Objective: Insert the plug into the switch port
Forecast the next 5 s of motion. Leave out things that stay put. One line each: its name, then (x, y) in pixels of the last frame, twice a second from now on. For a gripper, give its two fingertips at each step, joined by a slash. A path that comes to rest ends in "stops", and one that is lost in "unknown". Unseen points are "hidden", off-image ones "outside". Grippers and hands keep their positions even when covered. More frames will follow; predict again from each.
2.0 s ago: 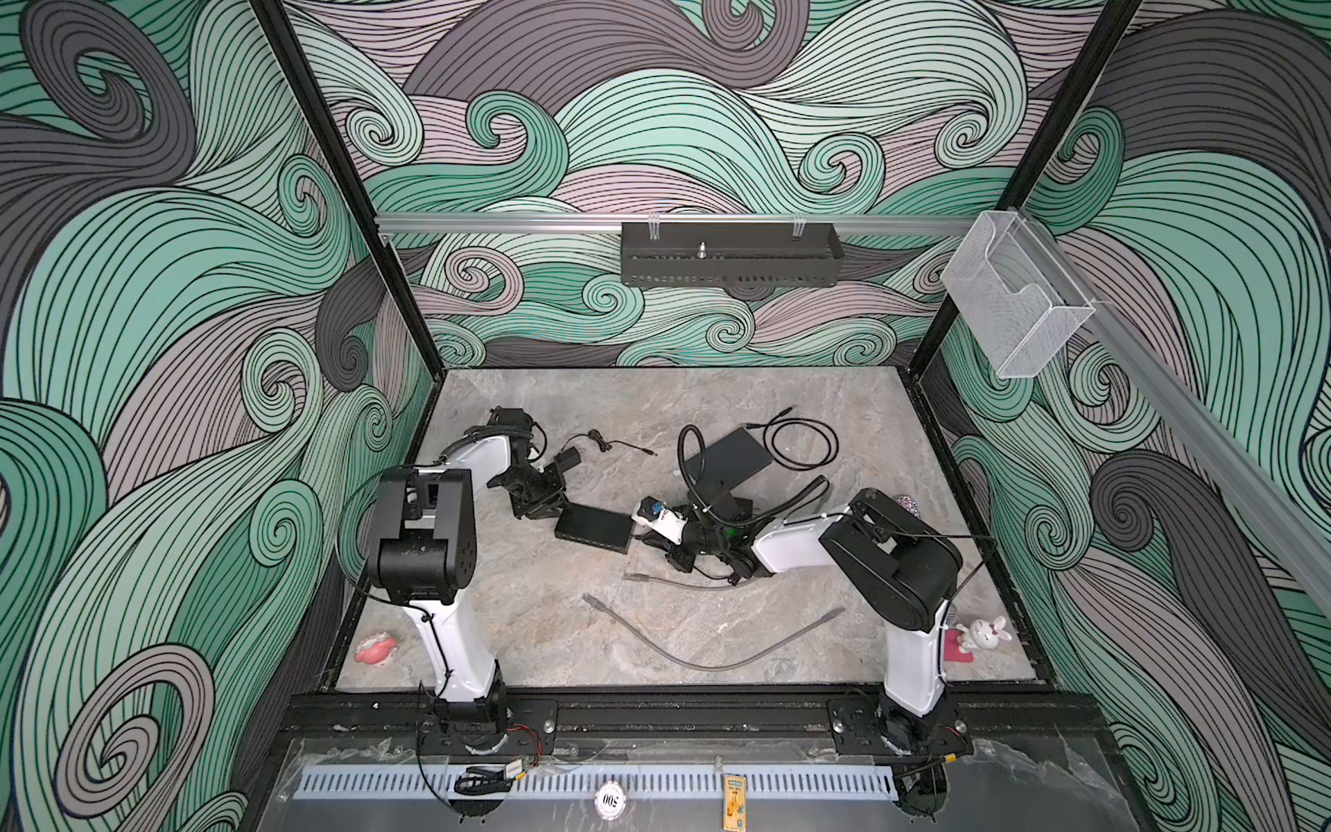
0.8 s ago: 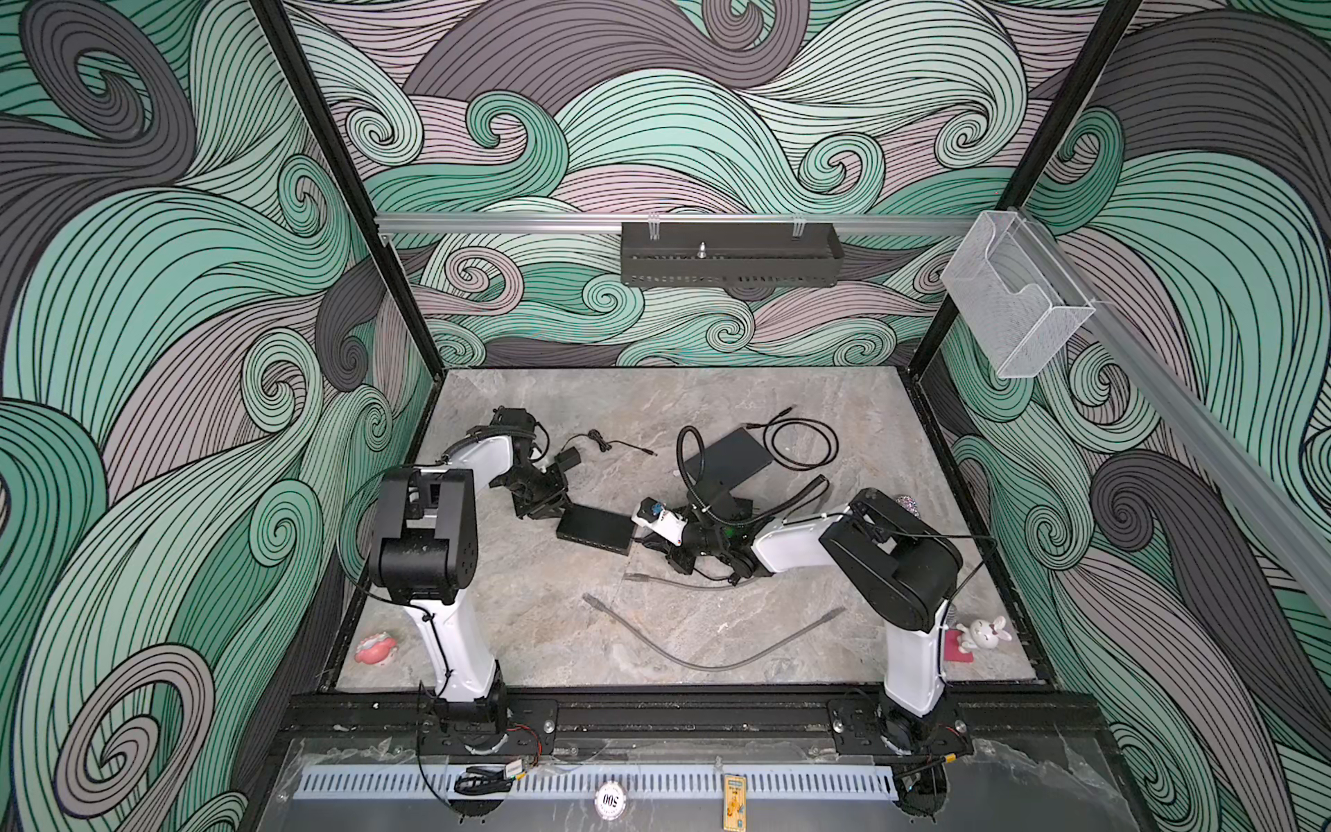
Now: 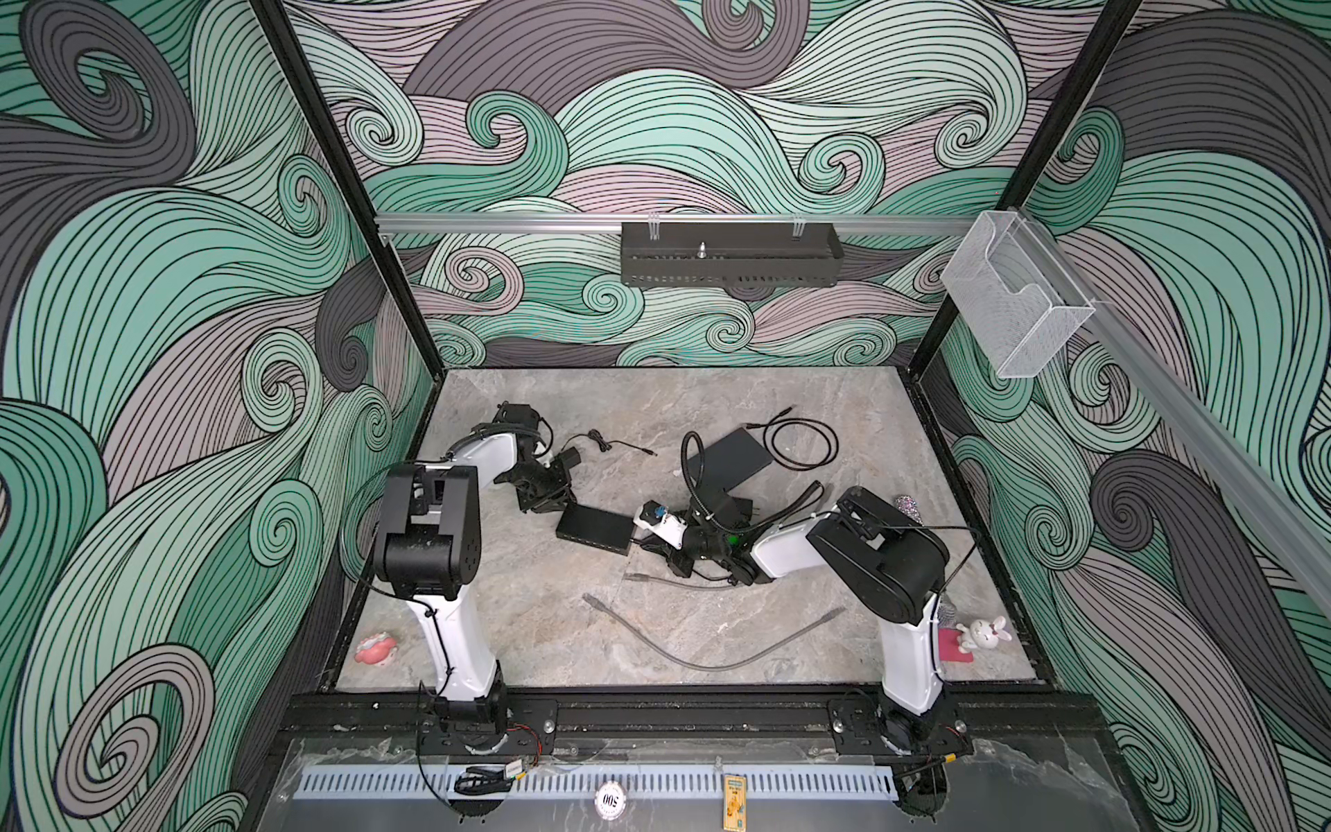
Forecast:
robot's left gripper: (567, 510)/(577, 505) (574, 508)/(584, 503) (572, 511)/(583, 506) (573, 514)/(584, 509) (573, 518)/(584, 512) (569, 518)/(581, 512) (570, 535)/(590, 524) (561, 518)/(583, 505) (549, 535)/(590, 523) stops
robot's right gripper: (642, 546)/(643, 545) (640, 550)/(640, 549) (640, 551)/(641, 550) (642, 554)/(642, 553) (641, 556)/(641, 555) (637, 555)/(637, 554) (646, 554)/(651, 544) (707, 483)/(732, 472) (738, 505)/(774, 504) (726, 506)/(761, 509) (727, 504)/(756, 508)

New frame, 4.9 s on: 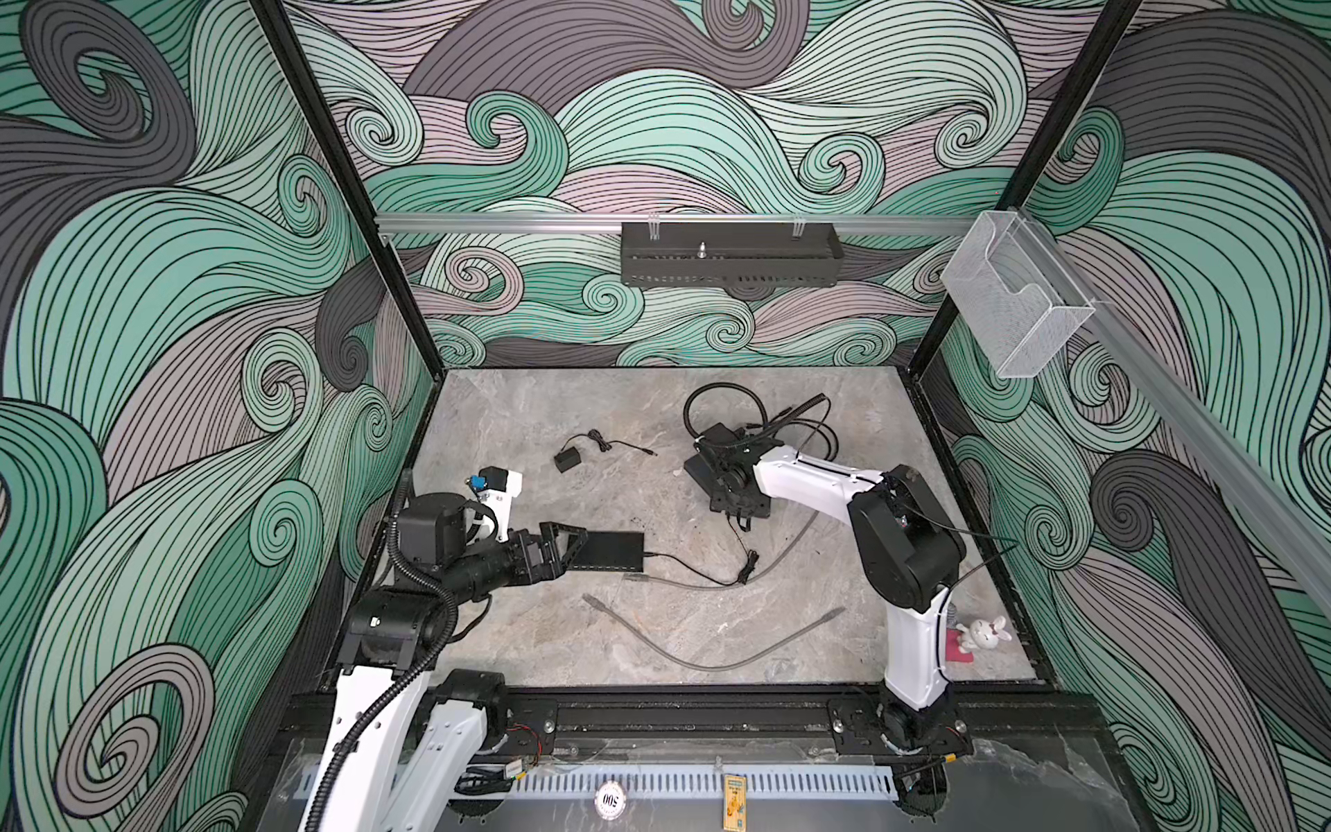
black power adapter with cord: (734, 503) (730, 492) (675, 483) (608, 483) (601, 496) stops
robot's left gripper: (544, 539)/(586, 533) (545, 538)/(587, 531) (545, 538)/(587, 531) (545, 538)/(587, 531) (549, 541)/(591, 526) (560, 569)/(593, 543) (561, 557)/(591, 529) (566, 561)/(594, 534) (565, 581)/(592, 555) (563, 590)/(591, 563) (564, 593)/(592, 566)
robot's right gripper: (725, 502)/(756, 506) (740, 503)/(762, 507) (654, 469)/(675, 464) (591, 490)/(610, 483) (597, 490)/(622, 477) (644, 536)/(670, 528) (630, 544)/(654, 540) (617, 536)/(640, 533) (593, 534)/(615, 531) (634, 538)/(660, 533) (619, 549)/(645, 545)

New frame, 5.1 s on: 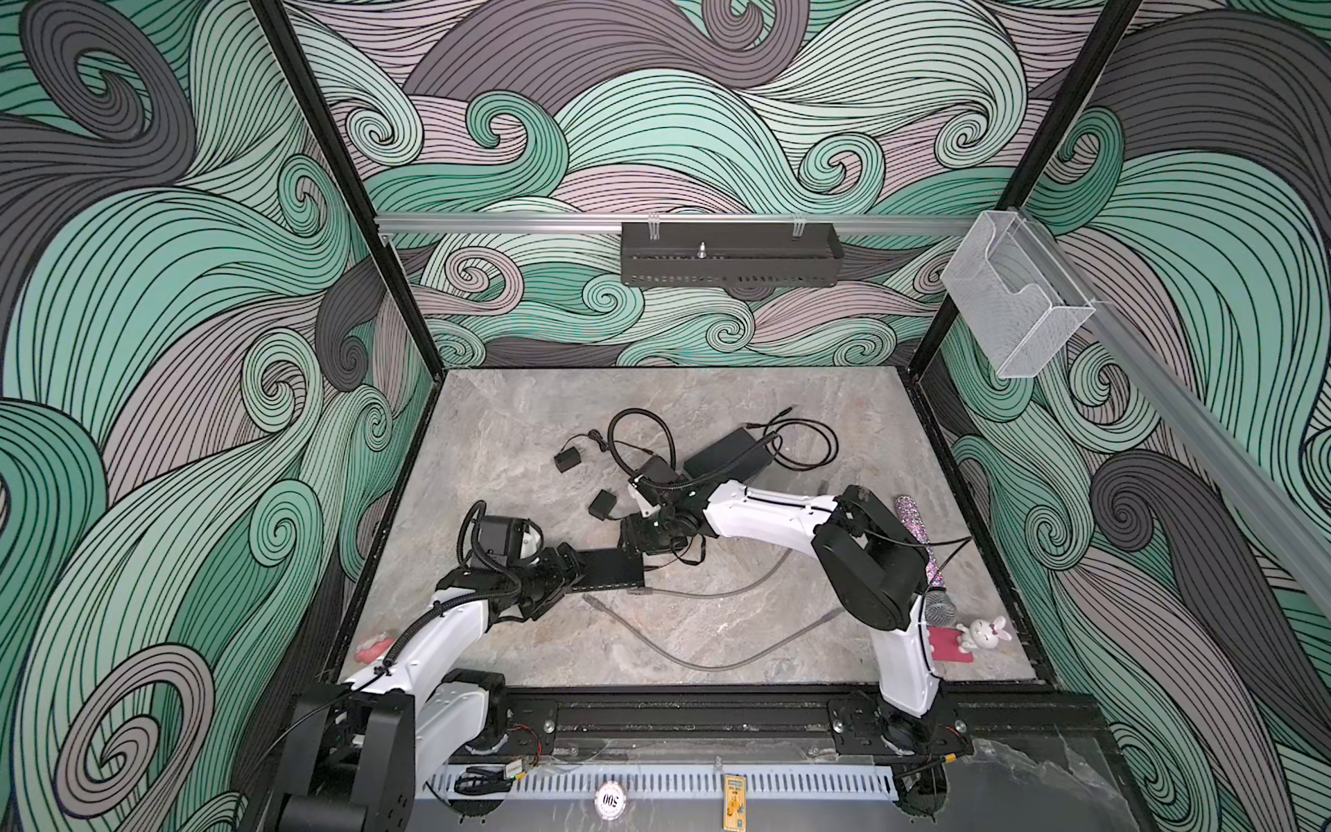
grey ethernet cable: (713, 645) (713, 645) (711, 647) (705, 649) (705, 649) (705, 649) (705, 649) (706, 649) (709, 649) (759, 616) (778, 614)
robot's left gripper: (564, 593)/(592, 566) (564, 591)/(592, 565) (570, 591)/(602, 568) (564, 605)/(596, 581) (563, 610)/(596, 584) (561, 561)/(597, 534) (525, 532)/(571, 529) (519, 537)/(569, 536) (513, 536)/(564, 532) (538, 527)/(581, 529) (638, 540)/(647, 589)
robot's right gripper: (620, 549)/(646, 546) (616, 550)/(642, 551) (611, 542)/(637, 544) (578, 527)/(602, 529) (574, 532)/(600, 532) (614, 533)/(642, 523) (617, 643)/(629, 620) (617, 646)/(626, 625) (622, 641)/(624, 636) (672, 601)/(672, 599) (717, 612)/(717, 610)

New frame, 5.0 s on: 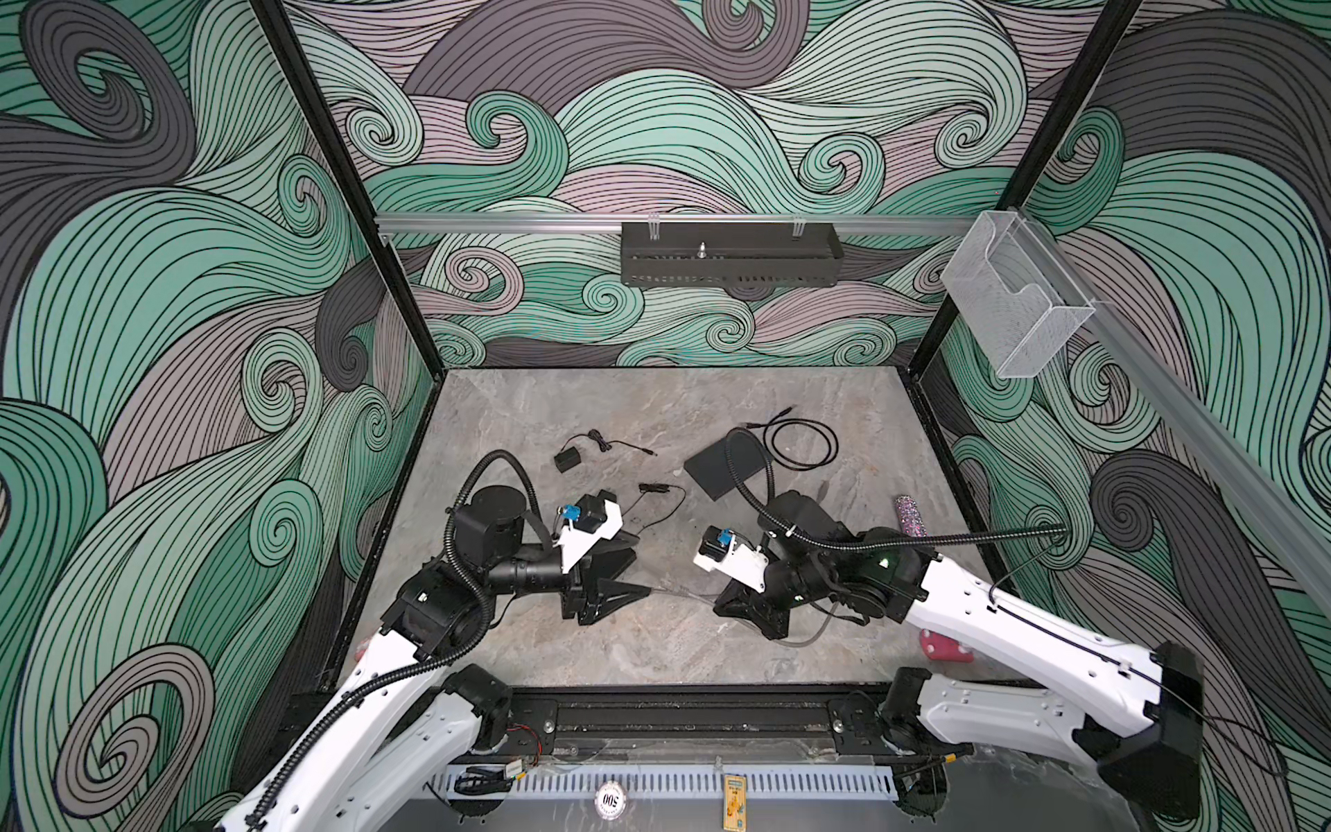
grey ethernet cable: (778, 614) (781, 625) (779, 626) (774, 620) (772, 618) (772, 618) (763, 635) (753, 657) stops
robot's left gripper: (638, 540)/(647, 589) (659, 589)/(653, 634) (667, 594)/(662, 636) (667, 594)/(665, 624) (669, 594)/(668, 617) (670, 598)/(669, 612) (669, 604)/(668, 612) (600, 532)/(621, 552) (565, 522)/(593, 538) stops
robot's right gripper: (717, 612)/(717, 610) (729, 639)/(729, 637) (722, 629)/(722, 627) (720, 621)/(720, 619) (719, 623)/(719, 621) (719, 623)/(719, 621) (711, 633)/(711, 603) (703, 673)/(706, 652) (704, 696)/(708, 673) (694, 697)/(698, 677) (693, 697)/(693, 694)

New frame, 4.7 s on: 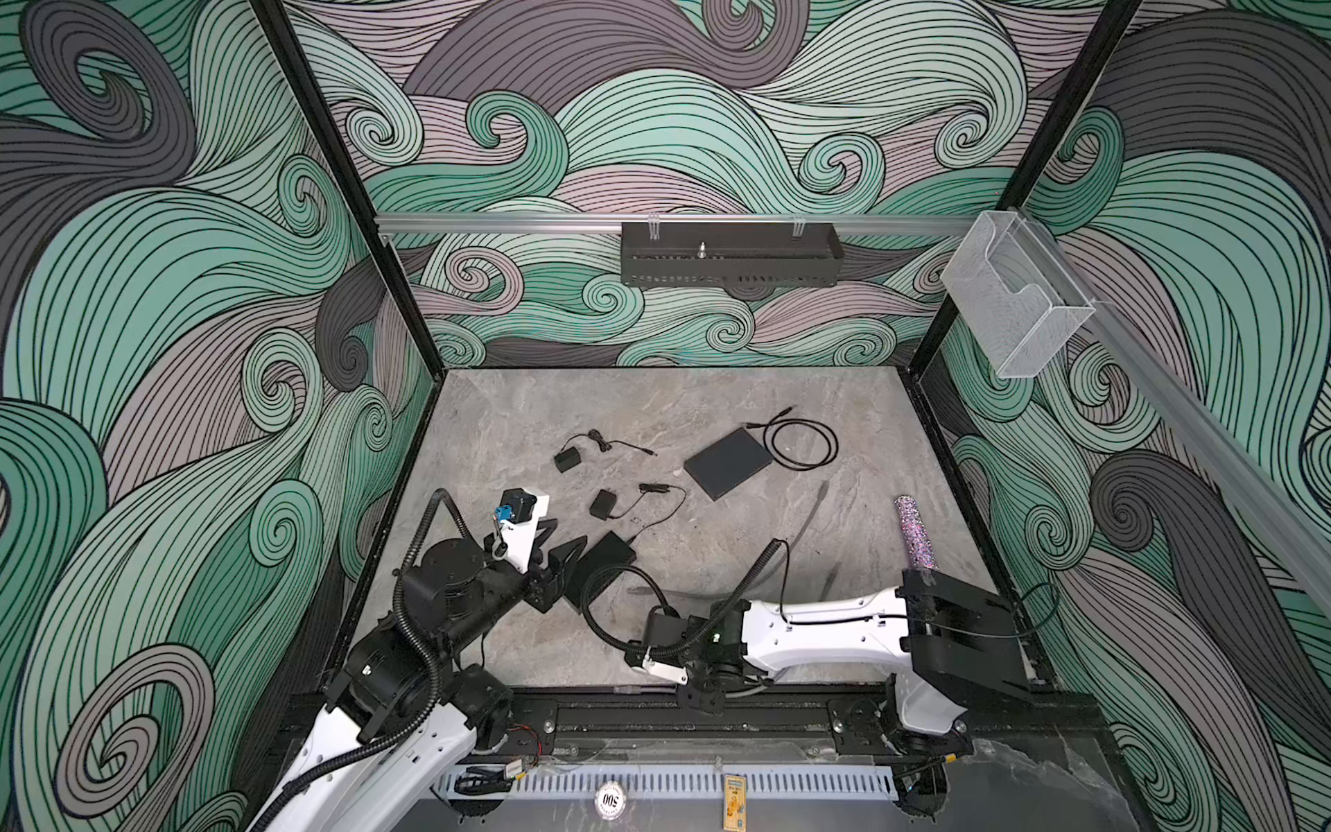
grey ethernet cable: (745, 664) (745, 664) (751, 637) (765, 612) (769, 608) (769, 610) (765, 604) stops
robot's left gripper: (558, 521)/(586, 537) (558, 521)/(586, 537) (560, 521)/(589, 538) (627, 541)/(642, 583) (633, 559)/(638, 614) (645, 563)/(647, 600) (648, 572)/(649, 591) (649, 573)/(650, 590) (649, 576)/(650, 587) stops
robot's right gripper: (692, 699)/(695, 680) (694, 692)/(695, 690) (704, 647)/(704, 646) (730, 606)/(730, 604) (735, 620)/(735, 618) (729, 621)/(729, 620) (724, 612)/(724, 610) (723, 611)/(723, 609) (723, 611)/(723, 609) (720, 621)/(720, 595) (675, 606)/(676, 568)

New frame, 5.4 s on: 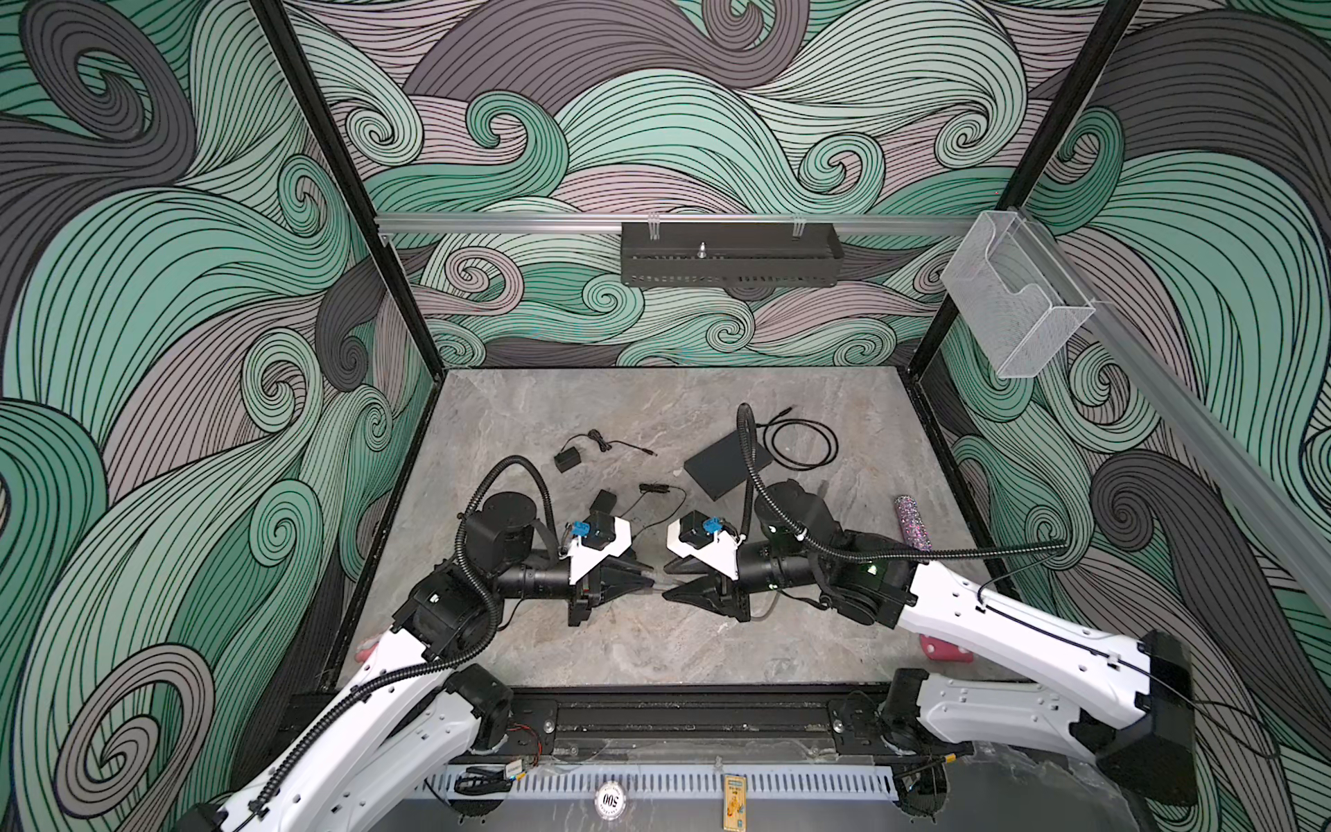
grey ethernet cable: (755, 597) (755, 597) (762, 604) (770, 618) (763, 624) (772, 613) (761, 624) stops
robot's left gripper: (651, 571)/(652, 578) (650, 571)/(651, 579) (627, 516)/(654, 561) (572, 561)/(598, 541) (566, 560)/(592, 539) (572, 567)/(598, 547) (584, 564)/(609, 548) (606, 550)/(628, 542) (619, 556)/(640, 550) (594, 573)/(620, 562) (593, 587)/(619, 574)
robot's right gripper: (664, 595)/(665, 572) (663, 587)/(664, 580) (668, 588)/(669, 582) (672, 613)/(674, 609) (669, 608)/(672, 605) (695, 573)/(697, 571) (665, 609)/(667, 605) (664, 614)/(666, 610) (668, 617)/(670, 613) (658, 604)/(660, 600) (660, 596)/(663, 592)

